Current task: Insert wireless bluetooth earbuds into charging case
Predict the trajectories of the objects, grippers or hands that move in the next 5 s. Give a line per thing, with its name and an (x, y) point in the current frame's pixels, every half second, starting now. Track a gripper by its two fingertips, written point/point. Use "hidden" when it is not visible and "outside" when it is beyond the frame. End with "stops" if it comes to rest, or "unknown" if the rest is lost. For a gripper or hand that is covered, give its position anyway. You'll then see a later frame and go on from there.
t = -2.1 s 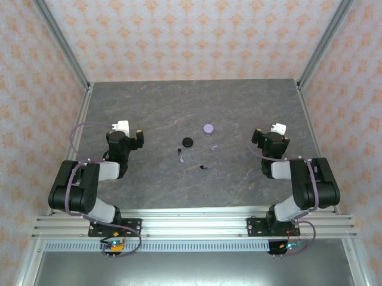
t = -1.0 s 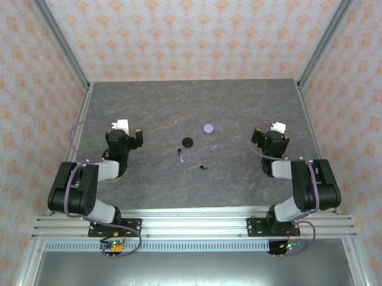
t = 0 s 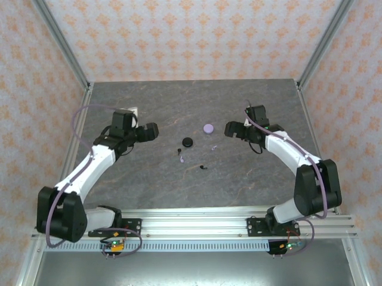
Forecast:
left gripper: (156, 135)/(152, 125) (165, 137)/(162, 128) (175, 140)/(173, 131) (182, 142)/(181, 134) (184, 144)/(183, 135) (184, 142)/(183, 134) (187, 135)/(186, 127) (186, 140)/(185, 132) (186, 144)/(185, 136) (189, 146)/(187, 137) (189, 143)/(188, 135)
right gripper: (226, 134)/(232, 123) (214, 140)/(218, 129) (201, 145)/(204, 135) (193, 147)/(196, 138) (194, 142)/(196, 134) (196, 142)/(197, 134) (194, 143)/(196, 135) (194, 142)/(196, 134) (194, 141)/(196, 132) (193, 138)/(195, 129) (199, 134)/(202, 126)

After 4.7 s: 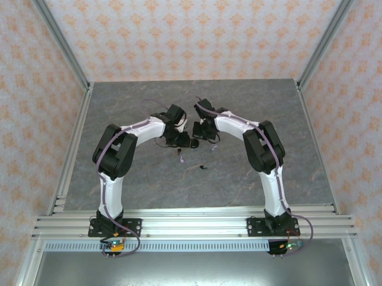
left gripper: (190, 147)/(188, 138) (189, 140)/(187, 132) (189, 139)/(187, 133) (191, 140)/(189, 135) (193, 140)/(191, 136) stops
right gripper: (193, 136)/(195, 128) (204, 132)/(207, 125) (200, 136)/(203, 131) (198, 139)/(201, 134) stops

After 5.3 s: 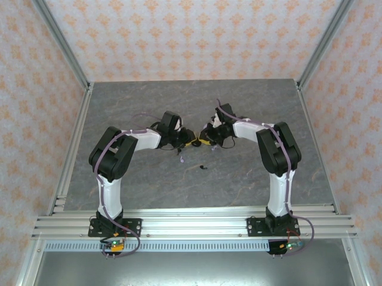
black charging case: (196, 142) (198, 135) (199, 125) (199, 128) (200, 128) (200, 125) (200, 122) stops
left gripper: (196, 139)/(194, 139) (199, 132)/(197, 131) (200, 121)/(198, 123) (201, 124)/(199, 126) (201, 124)/(200, 126) (201, 122)/(200, 124) (201, 120)/(199, 122) stops
right gripper: (199, 139)/(202, 136) (205, 132)/(206, 130) (206, 124)/(208, 125) (203, 125)/(205, 127) (202, 125)/(204, 127) (201, 123)/(203, 124) (201, 120)/(203, 122) stops

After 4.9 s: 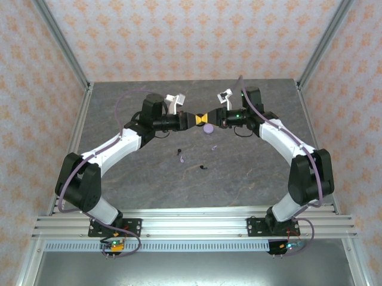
black charging case: (200, 120) (197, 124) (199, 124) (202, 126) (204, 127) (202, 127) (197, 129) (192, 127) stops
left gripper: (201, 120)/(200, 120) (198, 125)/(195, 122) (201, 126)/(195, 120) (204, 128)/(197, 122) (205, 131)/(198, 125) (202, 132)/(196, 125) (198, 133)/(190, 127) (193, 132)/(185, 126) stops
right gripper: (201, 119)/(202, 120) (208, 122)/(209, 123) (205, 126)/(207, 127) (205, 126)/(207, 127) (207, 122)/(208, 124) (217, 116)/(218, 119) (220, 145)/(220, 142) (207, 168)/(208, 162) (201, 170)/(202, 164) stops

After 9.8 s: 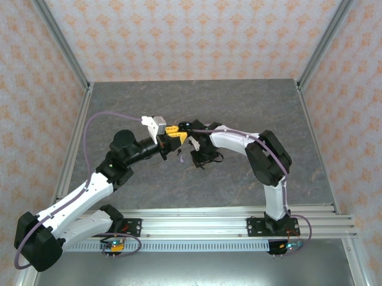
black charging case: (186, 130) (186, 130) (185, 129) (186, 128) (191, 127) (197, 127) (202, 126) (204, 125) stops
black earbud: (202, 167) (207, 164) (213, 158) (217, 142) (216, 127) (212, 120) (210, 119) (209, 120) stops
left gripper: (187, 133)/(178, 127) (187, 133)/(179, 128) (187, 132)/(179, 128) (189, 130)/(181, 127) (193, 129)/(185, 126) (199, 129)/(192, 125) (204, 128)/(196, 124) (206, 127)/(198, 123) stops
right gripper: (199, 166)/(200, 164) (205, 162)/(206, 160) (211, 156)/(212, 154) (216, 139)/(218, 139) (216, 123)/(217, 125) (212, 116)/(213, 118) (209, 115)/(210, 117) (208, 116)/(209, 118) stops

